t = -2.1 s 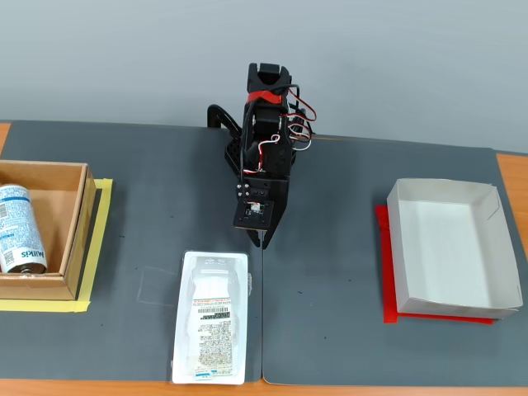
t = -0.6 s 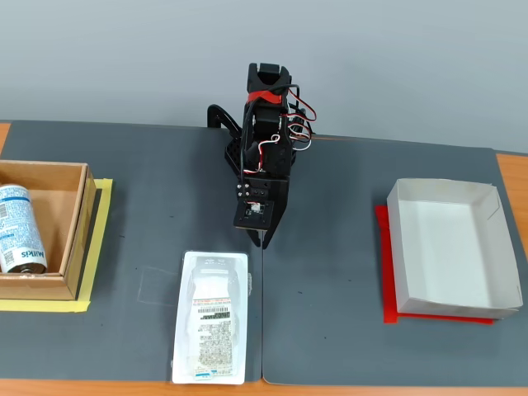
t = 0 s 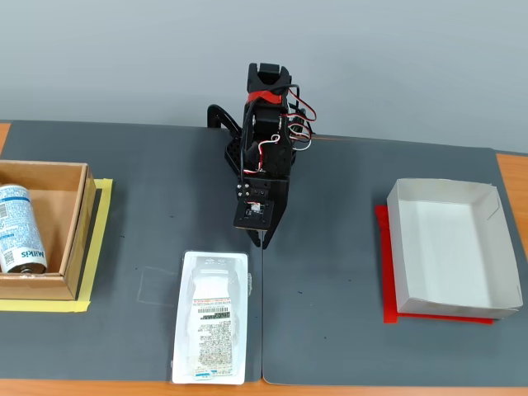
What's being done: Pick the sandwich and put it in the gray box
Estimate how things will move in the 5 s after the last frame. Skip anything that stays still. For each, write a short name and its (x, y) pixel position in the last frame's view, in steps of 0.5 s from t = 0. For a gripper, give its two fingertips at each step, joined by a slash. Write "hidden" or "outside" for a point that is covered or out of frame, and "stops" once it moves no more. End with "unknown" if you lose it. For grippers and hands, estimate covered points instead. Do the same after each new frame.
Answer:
gripper: (261, 250)/(261, 250) (261, 250)/(261, 250) (261, 248)/(261, 248) (262, 241)/(262, 241) (246, 240)/(246, 240) (217, 252)/(217, 252) (209, 269)/(209, 269) (215, 287)/(215, 287) (231, 291)/(221, 291) (240, 287)/(198, 287) (244, 292)/(203, 294)

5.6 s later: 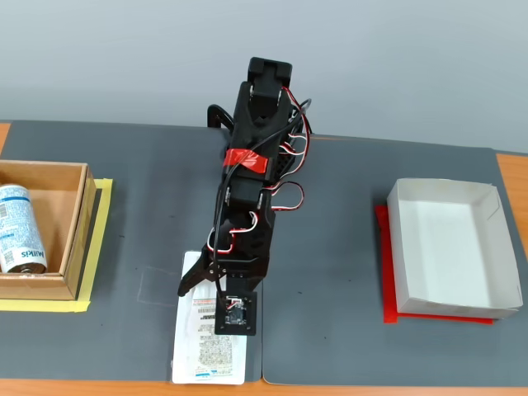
sandwich in white plastic package: (210, 318) (211, 318) (212, 319) (240, 324) (308, 318) (418, 270) (496, 231) (505, 230) (495, 245) (473, 260) (468, 262)
gripper: (238, 303)/(198, 304) (236, 305)/(219, 305) (230, 303)/(224, 303) (244, 301)/(239, 301) (308, 283)/(303, 284) (415, 244)/(412, 246) (501, 189)/(499, 192) (513, 201)/(512, 205) (510, 208)/(509, 212) (498, 215)/(494, 225) (498, 215)/(491, 231)

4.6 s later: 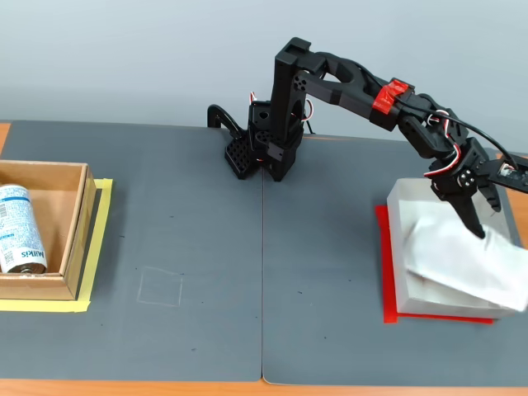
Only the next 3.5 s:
gripper: (497, 215)/(490, 232) (497, 215)/(492, 227) (482, 220)/(482, 220) (379, 236)/(378, 236) (300, 239)/(299, 239) (278, 244)/(278, 244) stops

